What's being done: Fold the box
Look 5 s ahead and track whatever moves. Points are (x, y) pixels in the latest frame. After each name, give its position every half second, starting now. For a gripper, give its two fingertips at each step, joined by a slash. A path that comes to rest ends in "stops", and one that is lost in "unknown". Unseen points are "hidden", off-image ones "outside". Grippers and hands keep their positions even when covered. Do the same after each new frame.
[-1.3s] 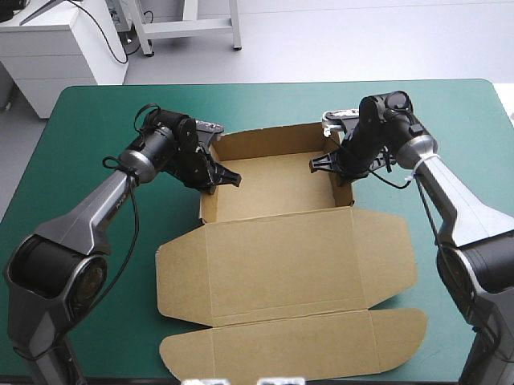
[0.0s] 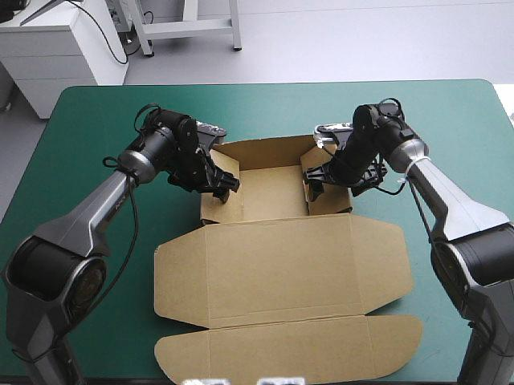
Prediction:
brown cardboard box: (285, 265) (285, 265) (285, 265) (285, 265) (287, 264) (299, 258) (311, 253) (351, 227) (424, 207) (447, 210) (451, 213)
left gripper: (225, 201)/(193, 190) (201, 167)/(183, 151) (172, 146)/(165, 125) (128, 202)/(121, 169) (130, 277)/(123, 249) (135, 286)/(128, 260) (140, 295)/(133, 271) (143, 300)/(136, 278) stops
right gripper: (313, 200)/(355, 195) (322, 188)/(358, 181) (329, 178)/(361, 170) (329, 178)/(361, 170) (330, 175)/(360, 168) (338, 172)/(358, 167) (345, 169)/(356, 166) (392, 145)/(398, 144) (494, 142)/(496, 142) (512, 154)/(512, 155) (511, 155)/(512, 159)

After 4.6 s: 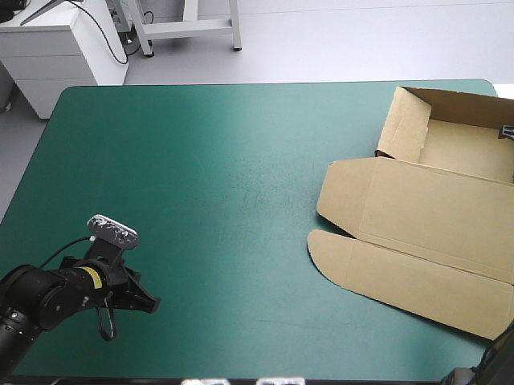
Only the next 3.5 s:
left gripper: (143, 300)/(137, 277) (143, 300)/(137, 276) (145, 299)/(140, 276) (148, 300)/(142, 276) (149, 298)/(143, 274) (149, 298)/(144, 272) (146, 305)/(142, 276) (141, 329)/(139, 296)
right gripper: (512, 156)/(512, 157) (509, 156)/(512, 161) (502, 159)/(512, 164) outside outside (416, 157)/(435, 146) (407, 246)/(413, 219) (416, 333)/(418, 296)

